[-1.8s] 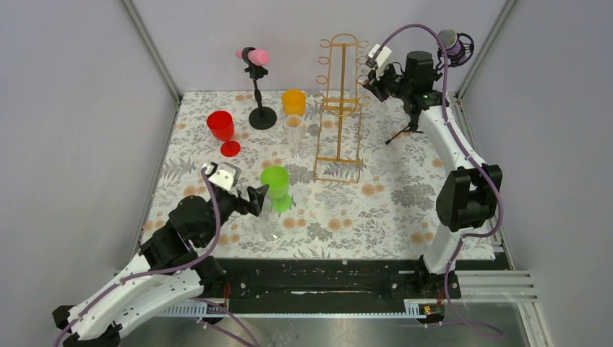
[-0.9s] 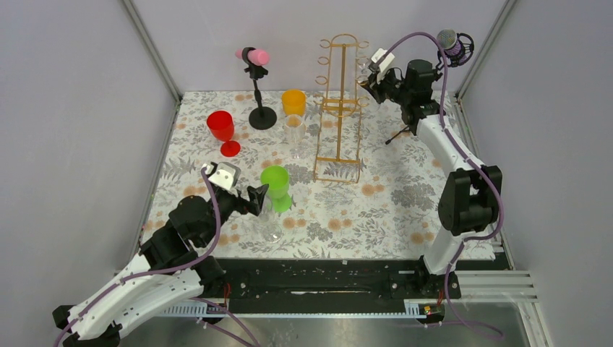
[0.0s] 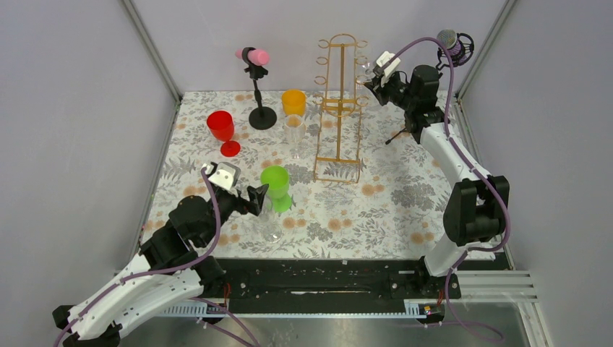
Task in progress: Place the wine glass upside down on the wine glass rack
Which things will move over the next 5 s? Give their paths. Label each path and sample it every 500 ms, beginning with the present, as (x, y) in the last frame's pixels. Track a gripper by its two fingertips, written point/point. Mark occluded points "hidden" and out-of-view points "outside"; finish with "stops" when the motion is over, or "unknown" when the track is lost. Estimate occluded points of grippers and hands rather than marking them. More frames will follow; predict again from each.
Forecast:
right gripper: (364, 85)/(367, 82) (363, 89)/(366, 86) (362, 87)/(364, 83) (360, 91)/(363, 87) (358, 86)/(362, 84) (360, 87)/(363, 83) (361, 90)/(364, 86) (359, 92)/(365, 87) (357, 94)/(368, 93) (362, 97)/(373, 109) (369, 120)/(381, 138)

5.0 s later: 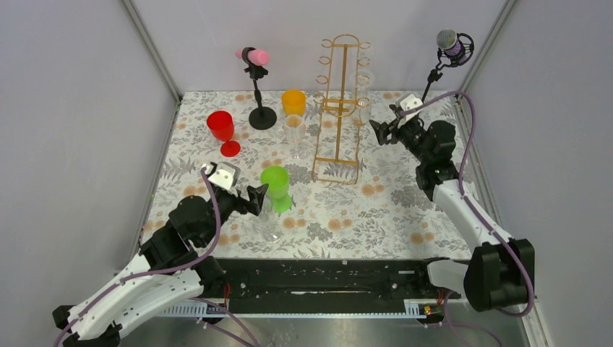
gold wire glass rack: (341, 110) (341, 110) (341, 110) (341, 110) (341, 110) (341, 110) (341, 117) (340, 136) (339, 155) (336, 165) (337, 167)
clear wine glass: (363, 99) (363, 99) (363, 99) (363, 99) (363, 99) (363, 99) (364, 105) (363, 121) (362, 131) (360, 139) (361, 140)
right gripper: (370, 122)/(381, 140) (357, 147)/(368, 169) (336, 156)/(345, 175) (328, 146)/(336, 165) (331, 139)/(338, 157) (332, 138)/(339, 152) (333, 146)/(340, 160) (333, 168)/(339, 180) (331, 190)/(339, 197) (327, 202)/(337, 200) (325, 206)/(341, 198)

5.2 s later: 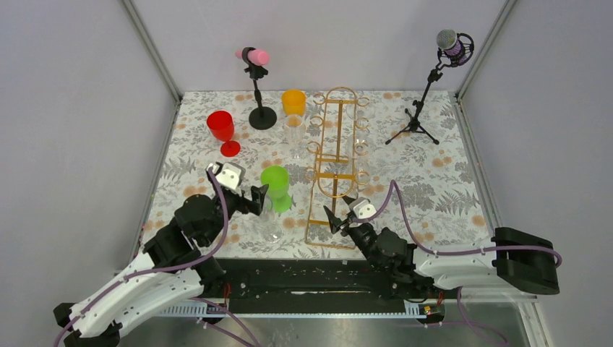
right gripper: (324, 207)/(343, 197) (335, 213)/(351, 200) (364, 203)/(382, 193) (394, 184)/(408, 167) (416, 153)/(423, 126) (387, 140)/(405, 127) (375, 135)/(386, 122) (368, 138)/(376, 124) (358, 138)/(365, 124) (356, 134)/(362, 123) (354, 133)/(359, 125)

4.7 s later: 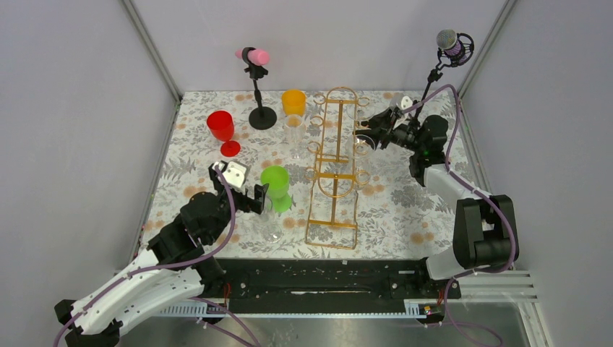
right gripper: (355, 133)/(361, 123) (353, 133)/(358, 127) (354, 132)/(357, 127) (356, 126)/(359, 122) (358, 129)/(361, 125) (360, 134)/(363, 130) (360, 137)/(363, 132) stops

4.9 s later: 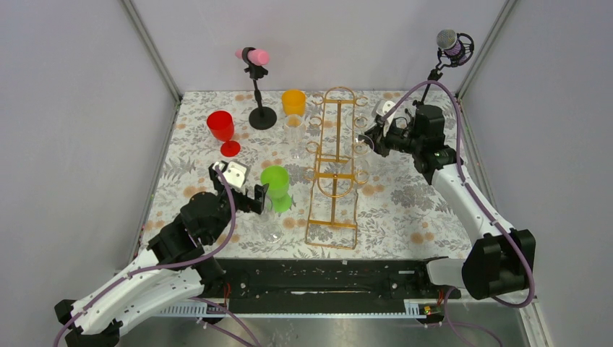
left gripper: (268, 185)/(261, 214) (268, 185)/(261, 214) (268, 185)/(261, 214) (268, 185)/(261, 213) (268, 184)/(261, 213) (265, 180)/(257, 208) (263, 180)/(254, 210) (264, 181)/(257, 215) (266, 184)/(259, 218) (264, 191)/(258, 217) (259, 199)/(254, 217)
right gripper: (357, 139)/(361, 135) (361, 145)/(365, 132) (365, 151)/(369, 128) (373, 150)/(382, 128) (383, 145)/(401, 130) (402, 148)/(411, 159) (410, 156)/(412, 179) (407, 165)/(411, 186) (404, 170)/(409, 190) (400, 169)/(406, 190) (397, 170)/(404, 190)

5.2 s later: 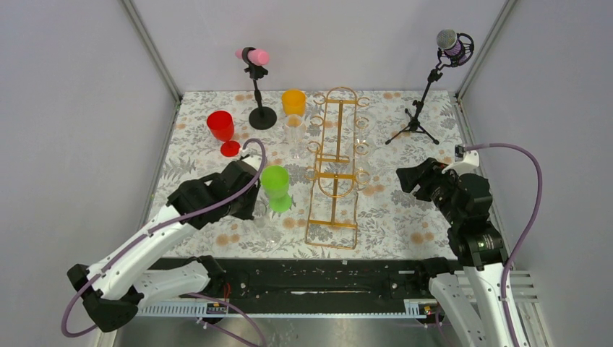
clear wine glass: (265, 220) (265, 226) (279, 236) (292, 231) (289, 218) (287, 198) (287, 189) (286, 181) (281, 178) (277, 175) (277, 175)
left gripper: (257, 201)/(252, 219) (251, 208)/(243, 223) (261, 217)/(250, 227) (265, 210)/(255, 220) (253, 202)/(244, 213) (247, 188)/(240, 198) (250, 181)/(241, 190) (246, 176)/(239, 184) (241, 173)/(234, 182) stops
right gripper: (397, 171)/(403, 191) (403, 172)/(409, 196) (419, 172)/(426, 196) (430, 179)/(445, 176) (407, 198)/(417, 186) (417, 195)/(429, 187) (420, 146)/(427, 141) (368, 134)/(375, 129) (348, 148)/(355, 143) (333, 162)/(339, 157) (328, 165)/(333, 159)

